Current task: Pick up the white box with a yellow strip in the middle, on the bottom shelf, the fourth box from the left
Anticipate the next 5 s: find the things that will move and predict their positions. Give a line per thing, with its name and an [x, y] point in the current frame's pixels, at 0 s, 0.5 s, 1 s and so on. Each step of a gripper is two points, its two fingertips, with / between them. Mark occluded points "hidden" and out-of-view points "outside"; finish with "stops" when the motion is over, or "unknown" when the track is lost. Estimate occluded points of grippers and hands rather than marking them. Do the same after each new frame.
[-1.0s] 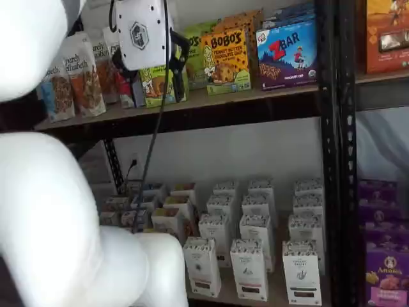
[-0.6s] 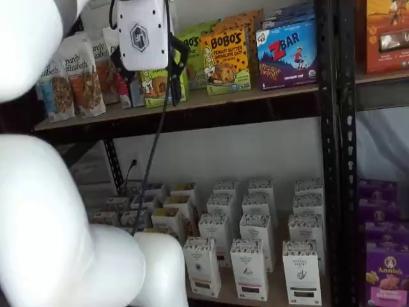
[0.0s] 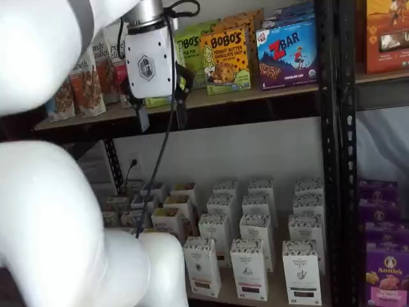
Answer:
gripper: [146, 127]/[182, 125] [145, 157]/[178, 157] [145, 177]/[176, 177] [142, 189]/[171, 190] [142, 205]/[169, 206] [143, 219]/[169, 219] [143, 228]/[167, 229] [145, 237]/[169, 238] [150, 245]/[173, 246] [155, 250]/[178, 251] [161, 250]/[183, 251]

